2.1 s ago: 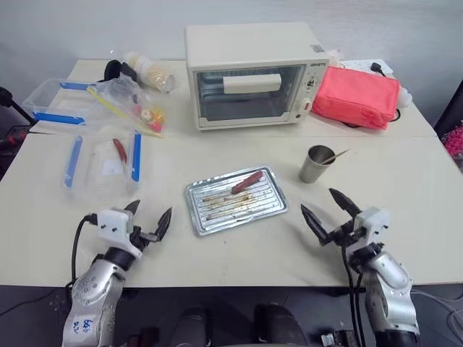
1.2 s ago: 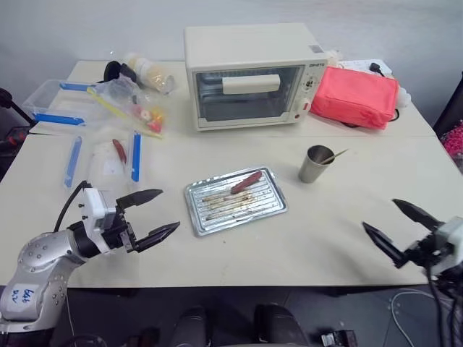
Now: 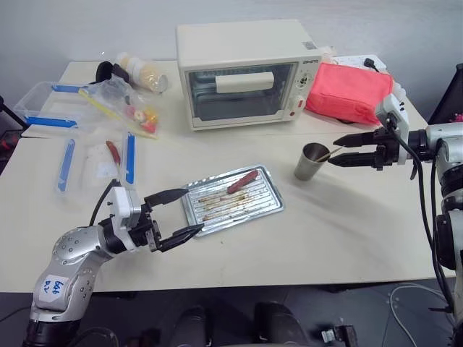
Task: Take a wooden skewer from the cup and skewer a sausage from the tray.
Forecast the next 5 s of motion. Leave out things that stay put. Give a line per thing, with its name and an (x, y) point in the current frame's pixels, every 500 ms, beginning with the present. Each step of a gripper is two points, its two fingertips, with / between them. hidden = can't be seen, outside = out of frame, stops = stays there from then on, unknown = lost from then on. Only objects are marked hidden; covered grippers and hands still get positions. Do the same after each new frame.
wooden skewer: (320, 158) (318, 155) (315, 136) (285, 139) (250, 170) (242, 173) (242, 175) (243, 180) (234, 183) (182, 194) (138, 204)
left gripper: (189, 190)/(205, 224) (190, 187)/(206, 222) (193, 184)/(209, 217) (212, 171)/(230, 204) (236, 163)/(251, 190) (244, 171)/(250, 181) (246, 174)/(250, 183) (246, 175)/(252, 187) (237, 180)/(240, 183) (186, 190)/(188, 193) (141, 196)/(144, 199)
right gripper: (327, 160)/(333, 143) (329, 145)/(329, 140) (334, 114)/(333, 111) (311, 109)/(311, 106) (276, 141)/(276, 137) (269, 149)/(269, 146) (268, 154)/(268, 151) (268, 158)/(268, 155) (273, 167)/(273, 159) (298, 206)/(296, 176) (308, 232)/(309, 201)

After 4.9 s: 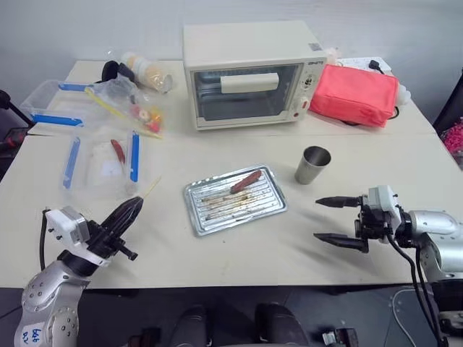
wooden skewer: (137, 205) (142, 203) (147, 200) (151, 199) (163, 208) (183, 222) (195, 222) (199, 218) (200, 218) (202, 217) (205, 215)
red sausage: (246, 181) (245, 184) (245, 187) (245, 189) (250, 188) (255, 190) (255, 200) stops
left gripper: (140, 197)/(143, 200) (145, 195)/(148, 197) (149, 193)/(153, 195) (153, 191)/(157, 193) (166, 201)/(169, 204) (188, 219)/(190, 222) (200, 219)/(200, 223) (203, 215)/(204, 219) (204, 215)/(205, 219) (206, 214)/(207, 217) (208, 212)/(210, 215)
right gripper: (313, 234)/(315, 202) (286, 223)/(285, 197) (258, 211)/(255, 191) (236, 201)/(232, 188) (238, 196)/(236, 190) (241, 197)/(239, 192) (241, 207)/(239, 201) stops

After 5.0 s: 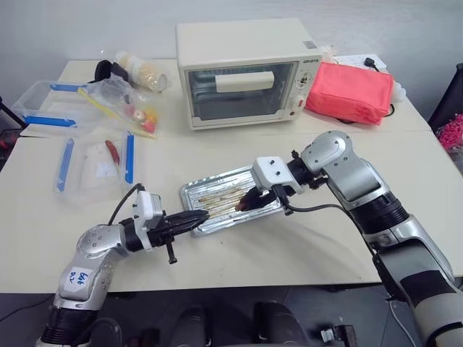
wooden skewer: (205, 215) (203, 221) (203, 220) (203, 218) (205, 215) (205, 217) (209, 216) (218, 210) (221, 205) (207, 207) (192, 209)
red sausage: (254, 202) (258, 200) (258, 200) (256, 200) (258, 200) (258, 200) (259, 200) (264, 198) (265, 194) (251, 197) (236, 201)
left gripper: (208, 212)/(210, 215) (206, 219)/(208, 223) (206, 218)/(207, 221) (207, 216)/(208, 220) (208, 212)/(209, 215) (208, 214)/(210, 218) (212, 213)/(213, 217) (221, 208)/(222, 212) (224, 202)/(226, 206) (209, 204)/(210, 208) (194, 207)/(195, 210)
right gripper: (242, 210)/(239, 203) (245, 207)/(242, 201) (244, 207)/(242, 201) (243, 207)/(241, 202) (245, 207)/(242, 202) (245, 207)/(243, 202) (246, 207)/(244, 201) (251, 205)/(249, 199) (257, 203)/(254, 195) (266, 218)/(257, 196) (276, 233)/(260, 198)

